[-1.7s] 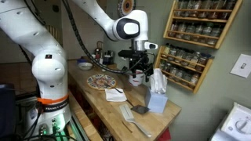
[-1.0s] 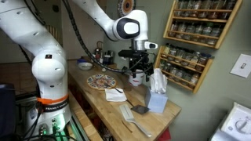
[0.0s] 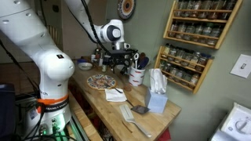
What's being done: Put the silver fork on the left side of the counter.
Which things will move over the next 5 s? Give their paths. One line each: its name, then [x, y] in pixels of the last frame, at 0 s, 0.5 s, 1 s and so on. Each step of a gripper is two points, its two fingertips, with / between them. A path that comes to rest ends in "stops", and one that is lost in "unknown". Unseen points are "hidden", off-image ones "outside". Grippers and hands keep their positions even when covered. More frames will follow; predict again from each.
silver fork: [113, 88] [113, 88] [113, 88] [113, 88] [113, 88] [114, 88] [114, 88] [114, 89] [113, 87] [110, 83] [108, 76]
gripper: [127, 72]/[115, 73] [128, 73]/[117, 76] [127, 74]/[117, 77] [121, 76]/[113, 79] [115, 79]/[110, 83] [115, 82]/[110, 87] [116, 85]/[113, 89] [116, 88]/[114, 90] [114, 89]/[113, 89] [111, 84]/[110, 84] [111, 77]/[110, 77]

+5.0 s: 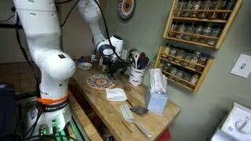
silver fork: [108, 76] [111, 76] [105, 74] [98, 71] [98, 71] [96, 70] [94, 71] [92, 73] [91, 73] stops
gripper: [111, 77]/[110, 77] [113, 77]/[112, 77] [105, 78]/[104, 78] [98, 72]/[97, 72] [98, 72]/[97, 72] [96, 69]/[95, 69] [96, 70]/[96, 70] [95, 74]/[95, 73] [91, 74]/[90, 73] [89, 74]/[89, 74] [90, 76]/[90, 76]

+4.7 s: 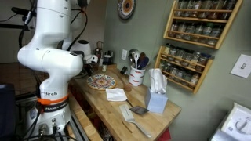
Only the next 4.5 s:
gripper: [90, 75]/[89, 75] [91, 76]/[90, 75] [91, 76]/[89, 74] [92, 76]/[87, 72] [91, 76]/[85, 71] [91, 73]/[85, 69] [90, 72]/[85, 68] [90, 64]/[84, 60] [90, 54]/[80, 49] [86, 44]/[74, 38]

